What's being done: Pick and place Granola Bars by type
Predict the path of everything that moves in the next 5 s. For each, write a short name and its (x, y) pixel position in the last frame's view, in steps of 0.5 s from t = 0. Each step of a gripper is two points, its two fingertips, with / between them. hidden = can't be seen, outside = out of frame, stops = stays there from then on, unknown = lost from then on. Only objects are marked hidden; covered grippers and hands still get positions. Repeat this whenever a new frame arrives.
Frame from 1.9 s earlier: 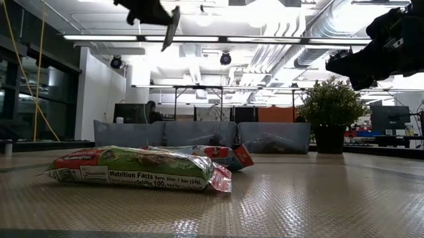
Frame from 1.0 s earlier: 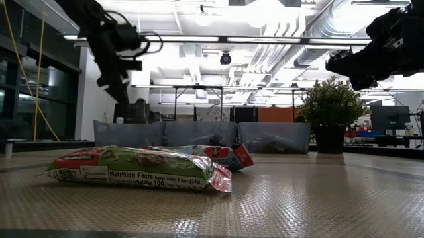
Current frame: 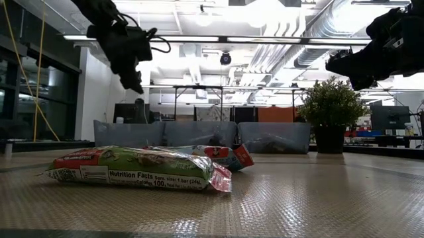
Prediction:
robot's left gripper: (139, 91)/(138, 86) (149, 66)/(145, 57) (180, 45)/(173, 36) (185, 43)/(177, 36) (180, 89)/(168, 84) (200, 115)/(187, 113) (199, 137)/(174, 135) (214, 164)/(190, 163) (210, 174)/(188, 173) (206, 175)/(193, 174) (206, 168)/(202, 167)

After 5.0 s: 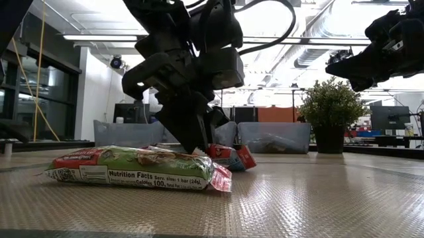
blue and red granola bar: (205, 157) (216, 117) (193, 59) (164, 7) (141, 7) (139, 27) (140, 53) (141, 81) (133, 105) (130, 121) hidden
robot's left gripper: (206, 168)/(202, 167) (225, 118)/(222, 117) (226, 42)/(226, 42) (174, 3)/(176, 4) (146, 1)/(148, 2) (133, 16)/(136, 16) (144, 52)/(146, 50) (144, 83)/(145, 82) (137, 104)/(136, 104) (133, 125)/(132, 124) (140, 126)/(139, 125)

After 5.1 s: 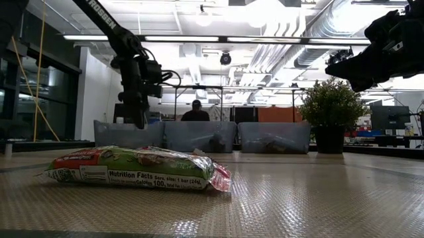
robot's left gripper: (140, 126)/(139, 125) (149, 107)/(150, 103) (160, 47)/(158, 36) outside outside outside outside (157, 62)/(122, 32) (160, 108)/(125, 93) (158, 141)/(126, 139) (150, 150)/(117, 149)

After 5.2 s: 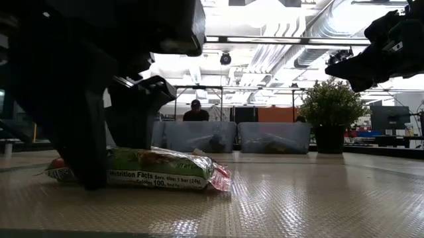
green and red granola bar: (138, 169) (138, 169) (138, 169) (128, 159) (117, 149) (154, 69) hidden hidden hidden hidden hidden
robot's left gripper: (141, 169)/(105, 175) (147, 175)/(117, 187) (148, 175)/(128, 185) (146, 177)/(133, 183) (132, 175)/(122, 177) (143, 82)/(133, 74) outside outside outside outside outside

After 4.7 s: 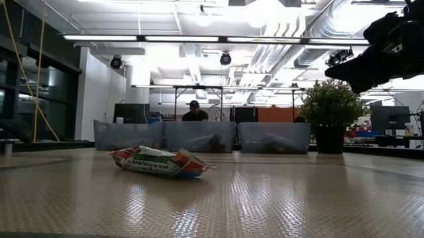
green and red granola bar: hidden hidden hidden hidden (143, 85) (132, 107) (127, 124) hidden hidden hidden hidden
robot's left gripper: outside outside (161, 5)/(164, 4) (149, 59)/(150, 57) (142, 85)/(142, 84) (127, 110)/(127, 108) (130, 125)/(129, 125) (131, 130)/(130, 130) (136, 124)/(135, 123) (157, 87)/(160, 83) (165, 47)/(170, 34)

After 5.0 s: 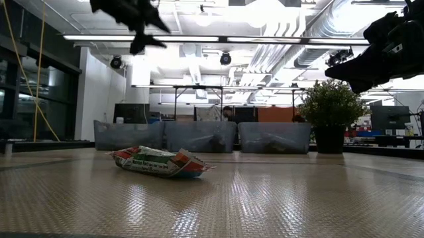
robot's left gripper: (165, 47)/(170, 34) outside outside outside (166, 42)/(136, 31) (171, 83)/(143, 78) (163, 117)/(129, 113) (169, 135)/(139, 135) (161, 146)/(127, 145) (166, 167)/(130, 169) (169, 178)/(135, 181)

